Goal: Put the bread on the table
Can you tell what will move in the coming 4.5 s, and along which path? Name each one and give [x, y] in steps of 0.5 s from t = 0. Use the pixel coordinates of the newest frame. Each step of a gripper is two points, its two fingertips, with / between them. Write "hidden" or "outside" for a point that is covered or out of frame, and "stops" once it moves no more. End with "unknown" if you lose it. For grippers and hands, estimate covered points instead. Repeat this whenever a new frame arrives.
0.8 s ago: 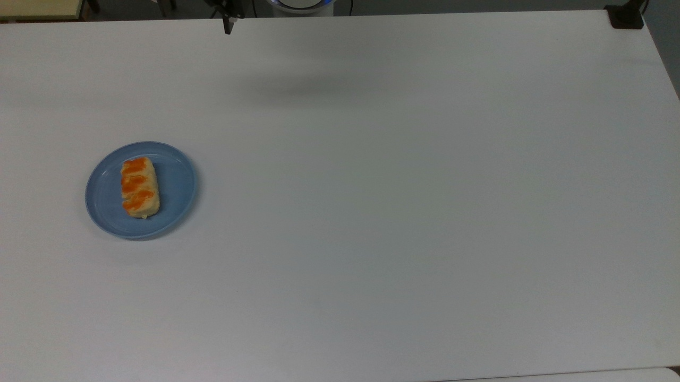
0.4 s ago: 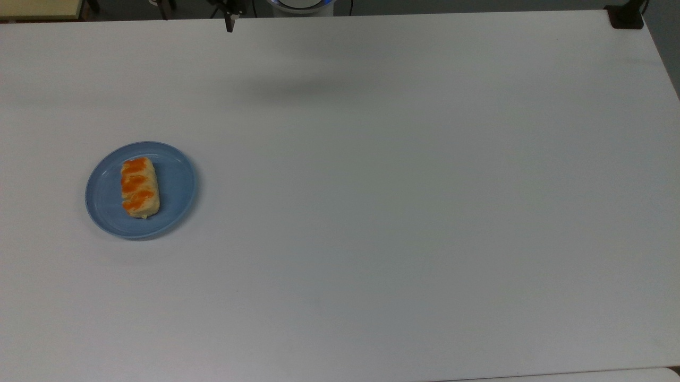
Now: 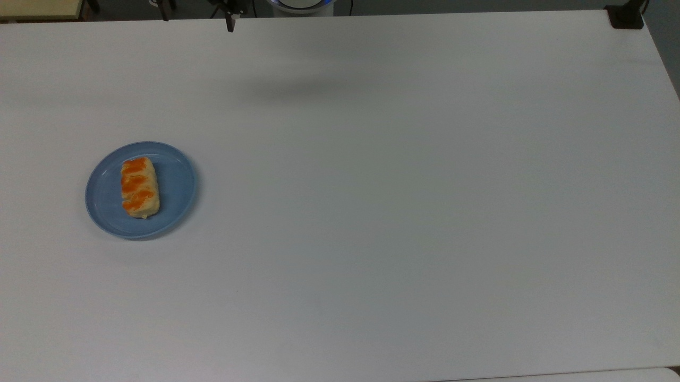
golden bread loaf: [139, 188] [139, 188] [139, 188] [139, 191] [136, 197] [211, 192] [363, 180] [447, 176] [467, 176] [467, 176]
black robot gripper: [166, 20]/[231, 32] [129, 89]/[190, 95] [107, 142]/[163, 147] [104, 178]/[153, 181] [116, 192]/[152, 195] [195, 188]/[228, 190] [344, 178]/[378, 177] [427, 176]/[463, 173] [446, 176]/[492, 174] [384, 134]/[441, 136]

